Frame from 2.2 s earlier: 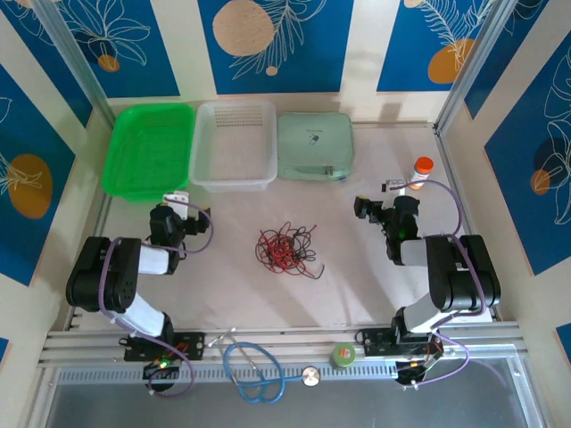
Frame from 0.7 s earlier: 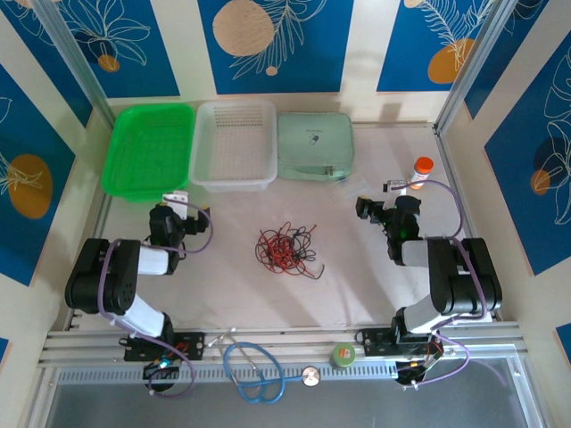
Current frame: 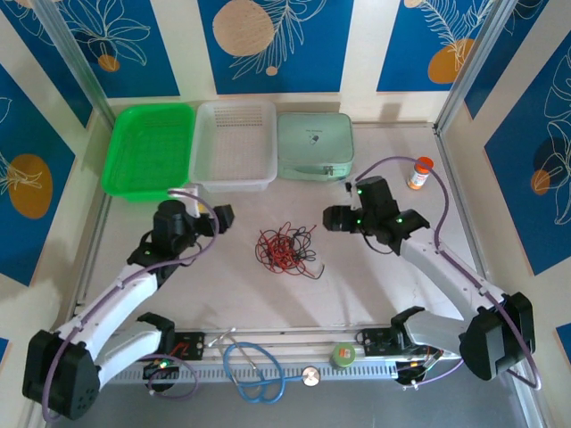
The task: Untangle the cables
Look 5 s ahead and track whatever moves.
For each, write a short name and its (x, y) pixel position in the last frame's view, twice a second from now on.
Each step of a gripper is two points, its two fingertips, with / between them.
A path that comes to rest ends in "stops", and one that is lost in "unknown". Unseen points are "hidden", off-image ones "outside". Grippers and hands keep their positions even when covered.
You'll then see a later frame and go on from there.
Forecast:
short red cable: (285, 256) (285, 256) (284, 256) (283, 257) (289, 256) (295, 256) (297, 253) (288, 249) (285, 257) (284, 256) (282, 251)
short black cable: (295, 244) (295, 244) (294, 245) (294, 246) (300, 246) (306, 246) (309, 245) (303, 244) (295, 247) stops
red and black cable bundle: (285, 251) (285, 251) (284, 251) (283, 252) (289, 252) (294, 252) (296, 250) (286, 245) (282, 254) (282, 254) (279, 249)
robot's left gripper: (203, 206)/(228, 206) (262, 231)/(285, 229) (260, 241)/(278, 239) (248, 233)/(271, 233) (252, 255)/(273, 261) (271, 244)/(290, 252) (287, 246)/(288, 246) (263, 230)/(264, 231) (262, 246)/(263, 247) (263, 248)/(264, 248) (258, 242)/(259, 243)
robot's right gripper: (330, 216)/(352, 216) (297, 243)/(313, 246) (290, 239)/(302, 245) (284, 250)/(296, 257) (296, 252)/(296, 253) (306, 250)/(306, 250) (308, 252)/(308, 252) (325, 248)/(325, 249) (298, 241)/(319, 247) (282, 245)/(297, 256) (291, 250)/(292, 251)

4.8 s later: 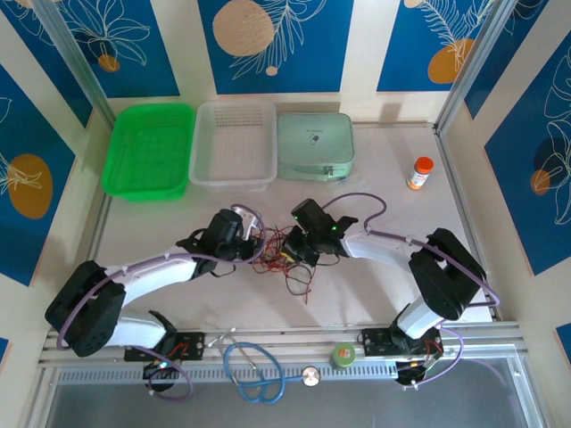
short red cable: (283, 256) (282, 244) (284, 246) (286, 251) (286, 251) (286, 250) (286, 248) (287, 250) stops
red and black cable bundle: (281, 253) (277, 243) (278, 244) (282, 250) (281, 249) (281, 247) (278, 244) (279, 247) (282, 250) (282, 250) (278, 250)
robot's left gripper: (262, 244)/(264, 245) (253, 236)/(255, 236) (246, 238)/(249, 239) (243, 239)/(260, 246) (247, 261)/(266, 267) (267, 247)/(267, 247) (247, 233)/(248, 233) (241, 248)/(242, 248) (250, 249)/(251, 249) (251, 246)/(252, 246) (240, 247)/(241, 247)
robot's right gripper: (286, 254)/(286, 254) (292, 237)/(293, 237) (304, 239)/(304, 239) (306, 245)/(307, 244) (300, 245)/(301, 245) (303, 248)/(303, 248) (320, 247)/(321, 247) (336, 250)/(337, 250) (307, 247)/(330, 248) (278, 250)/(299, 249) (301, 252)/(302, 252)

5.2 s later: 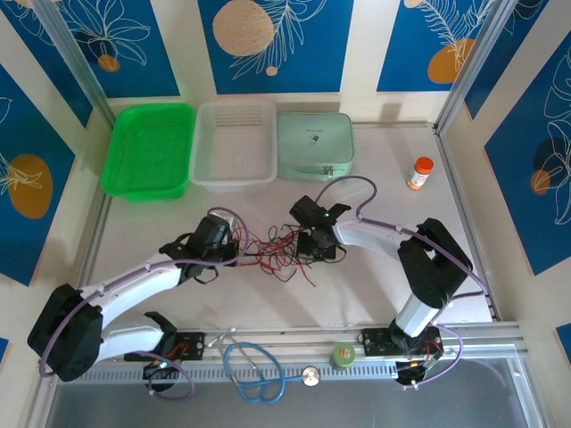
short red cable: (288, 253) (289, 252) (289, 254) (289, 256) (292, 259) (294, 262) (296, 264) (296, 266) (292, 261) (287, 257) (302, 249)
red and black cable bundle: (275, 251) (274, 251) (275, 252) (275, 253) (271, 253) (268, 253) (266, 253) (266, 253) (265, 252) stops
robot's left gripper: (233, 248)/(234, 248) (225, 251)/(229, 251) (219, 238)/(241, 239) (220, 242)/(242, 246) (229, 244)/(229, 244) (211, 244)/(212, 243) (205, 237)/(214, 235) (203, 231)/(219, 228) (214, 238)/(222, 237) (207, 240)/(207, 240) (198, 242)/(198, 242)
robot's right gripper: (311, 256)/(311, 256) (318, 258)/(320, 259) (299, 241)/(319, 244) (284, 232)/(303, 232) (311, 234)/(311, 234) (326, 236)/(326, 236) (336, 235)/(344, 239) (294, 239)/(317, 238) (283, 257)/(290, 256) (312, 253)/(312, 253) (340, 254)/(340, 254)

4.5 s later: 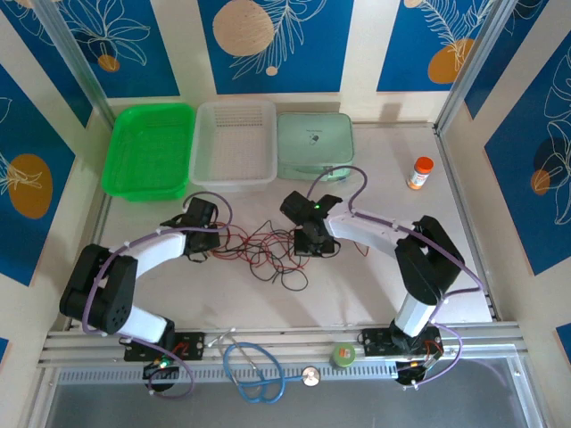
short red cable: (287, 257) (302, 249) (317, 241) (332, 234) (327, 220) (322, 207) (319, 206) (318, 206) (301, 197) (281, 185) (269, 177)
short black cable: (294, 242) (291, 239) (289, 236) (286, 233) stops
robot's left gripper: (206, 240)/(207, 240) (198, 242)/(198, 242) (188, 248)/(193, 247) (182, 245)/(192, 242) (178, 225)/(200, 219) (233, 202)/(257, 219) (274, 198)/(291, 227) (292, 199)/(302, 216) (294, 202)/(294, 202) (276, 168)/(276, 168) (257, 151)/(257, 151)
robot's right gripper: (312, 252)/(313, 252) (340, 254)/(341, 254) (363, 253)/(363, 253) (379, 229)/(379, 229) (364, 213)/(364, 213) (351, 201)/(351, 201) (346, 200)/(346, 200) (343, 201)/(343, 201) (346, 206)/(348, 208) (337, 226)/(352, 236) (296, 242)/(312, 240)

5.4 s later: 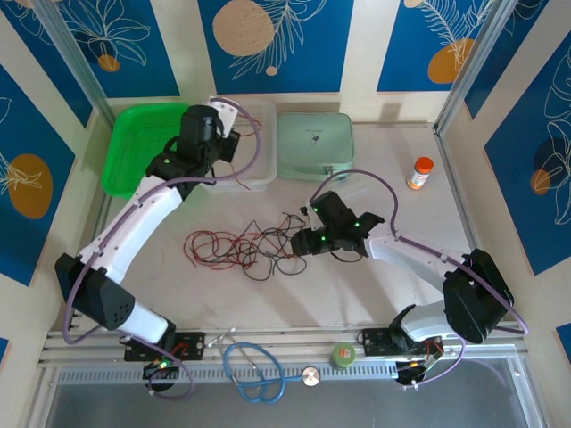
short red cable: (241, 146) (175, 135) (155, 167) stops
short black cable: (285, 231) (285, 231) (285, 231) (284, 231) (275, 226) (272, 212) (280, 200) (280, 200) (285, 196) (302, 185) (329, 184)
red and black cable bundle: (252, 250) (252, 250) (252, 250) (252, 249) (252, 248) (257, 245) (266, 241) (267, 241) stops
robot's left gripper: (224, 127)/(225, 127) (151, 117)/(152, 118) (135, 148)/(135, 148) (124, 150)/(151, 143) (111, 132)/(147, 123) (179, 188)/(205, 184) (211, 229)/(235, 231) (232, 213)/(256, 233) (253, 203)/(266, 216) (252, 212)/(253, 212) (232, 222)/(232, 222)
robot's right gripper: (296, 246)/(309, 243) (297, 247)/(310, 244) (290, 251)/(305, 247) (289, 242)/(289, 242) (279, 221)/(279, 221) (279, 198)/(279, 198) (291, 184)/(291, 184) (290, 184)/(290, 184) (296, 179)/(296, 179) (322, 165)/(322, 165) (363, 164)/(363, 164)

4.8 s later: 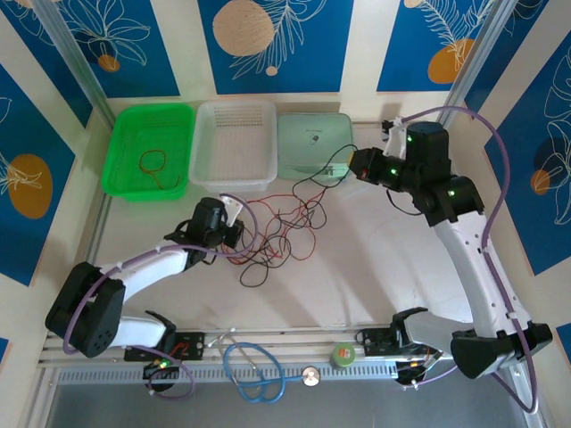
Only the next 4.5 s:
short black cable: (322, 179) (340, 191) (335, 195) (331, 195) (330, 194) (335, 193) (341, 192) (347, 190) (365, 183) (426, 169)
robot's left gripper: (238, 221)/(239, 222) (226, 226)/(227, 226) (244, 209)/(268, 232) (296, 225)/(311, 255) (326, 210)/(344, 239) (324, 198)/(344, 219) (325, 215)/(326, 216) (298, 225)/(298, 226) (280, 225)/(281, 226) (263, 222)/(264, 223)
robot's right gripper: (351, 159)/(351, 159) (365, 173)/(365, 173) (354, 181)/(354, 181) (346, 179)/(346, 179) (345, 178)/(345, 178) (346, 178)/(346, 178) (353, 175)/(353, 175) (384, 171)/(384, 171) (416, 161)/(416, 161) (443, 143)/(443, 143)

